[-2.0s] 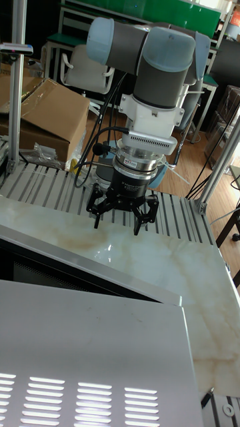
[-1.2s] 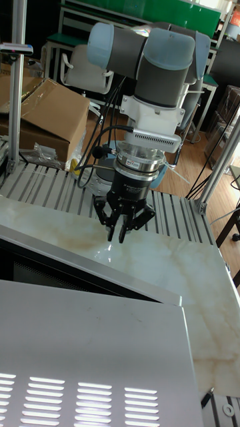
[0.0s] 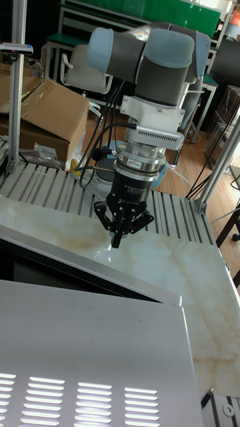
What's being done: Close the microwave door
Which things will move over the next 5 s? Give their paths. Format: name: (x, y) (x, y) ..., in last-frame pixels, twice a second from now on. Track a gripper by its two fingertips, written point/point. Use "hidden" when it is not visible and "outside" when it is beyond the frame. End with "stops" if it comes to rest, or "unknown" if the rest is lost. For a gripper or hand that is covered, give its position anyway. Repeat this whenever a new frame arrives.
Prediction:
black two-finger gripper: (114, 247)/(117, 248) (117, 255)/(121, 256) (118, 253)/(122, 253) (117, 248)/(121, 249) (117, 239)/(121, 240) (113, 233)/(117, 234) (104, 230)/(108, 231) (96, 228)/(100, 229) (89, 231)/(93, 232) (79, 234)/(84, 235) (70, 237)/(74, 237)

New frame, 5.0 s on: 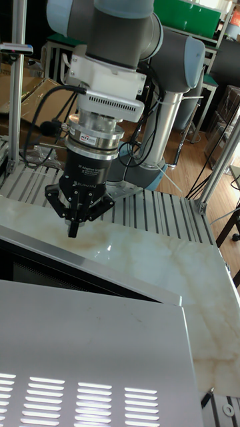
black two-finger gripper: (70, 237)/(74, 237) (60, 239)/(64, 239) (53, 239)/(57, 239) (47, 238)/(51, 239) (43, 238)/(48, 238) (40, 237)/(44, 237) (37, 236)/(42, 236) (39, 237)/(44, 237) (40, 238)/(44, 238) (36, 242)/(40, 243) (33, 244)/(38, 245)

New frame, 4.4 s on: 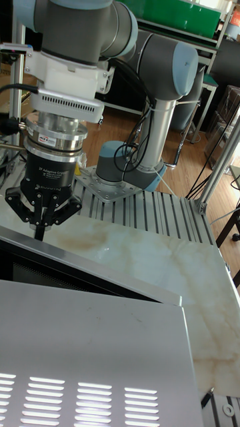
silver microwave door: (75, 269) (75, 269) (75, 269) (75, 269) (75, 270) (75, 271) (75, 272) (75, 273) (75, 275) (75, 276) (75, 277)
black two-finger gripper: (36, 242)/(41, 242) (34, 244)/(38, 244) (31, 245)/(36, 246) (30, 247)/(34, 248) (29, 249)/(34, 250) (30, 252)/(34, 253) (29, 253)/(33, 254) (26, 256)/(31, 256) (24, 260)/(29, 261) (24, 263)/(29, 264) (24, 266)/(29, 267)

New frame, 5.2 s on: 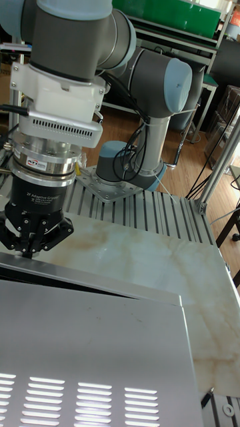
black two-finger gripper: (24, 267)/(28, 268) (23, 268)/(28, 269) (23, 269)/(28, 270) (22, 270)/(27, 271) (21, 272)/(26, 273) (21, 273)/(26, 273) (21, 273)/(25, 274) (19, 272)/(24, 273) stops

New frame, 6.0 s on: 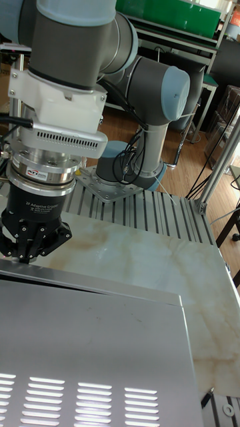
black two-finger gripper: (21, 273)/(25, 274) (21, 273)/(26, 274) (22, 273)/(27, 274) (23, 274)/(28, 274) (23, 274)/(28, 275) (24, 274)/(29, 275) (24, 274)/(29, 275) (25, 274)/(30, 275) (26, 273)/(31, 274) (27, 270)/(32, 271) (28, 269)/(33, 270)

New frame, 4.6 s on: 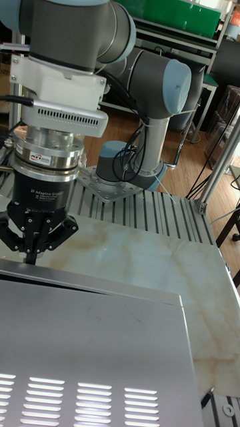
black two-finger gripper: (28, 269)/(33, 270) (29, 269)/(34, 270) (28, 269)/(33, 270) (25, 269)/(30, 270) (24, 269)/(29, 270) (24, 270)/(29, 270) (24, 270)/(29, 271) (24, 271)/(28, 272) (24, 272)/(28, 273) (24, 273)/(28, 274) (24, 274)/(28, 275)

